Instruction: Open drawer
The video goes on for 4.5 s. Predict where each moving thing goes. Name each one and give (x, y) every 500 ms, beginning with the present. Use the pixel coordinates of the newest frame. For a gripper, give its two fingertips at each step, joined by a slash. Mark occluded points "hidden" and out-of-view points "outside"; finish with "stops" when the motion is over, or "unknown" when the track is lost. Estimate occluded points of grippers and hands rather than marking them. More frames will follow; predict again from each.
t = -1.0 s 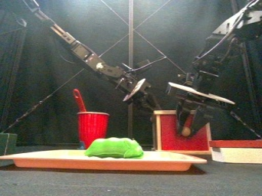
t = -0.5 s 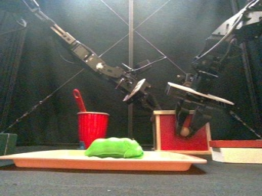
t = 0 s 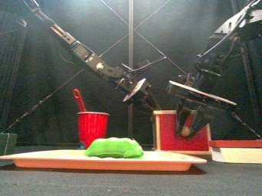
red drawer with wooden knob: (183, 132) (185, 132) (187, 132) (188, 132) (189, 132) (191, 131) (192, 130) (193, 128) (193, 130) (193, 132)
robot's right gripper: (178, 127)/(193, 132) (184, 126)/(200, 132) (184, 125)/(201, 131) (186, 125)/(203, 132) (188, 126)/(206, 132) (190, 122)/(209, 129) (189, 115)/(207, 122) (183, 112)/(210, 123) (180, 109)/(209, 122) (182, 103)/(211, 116)

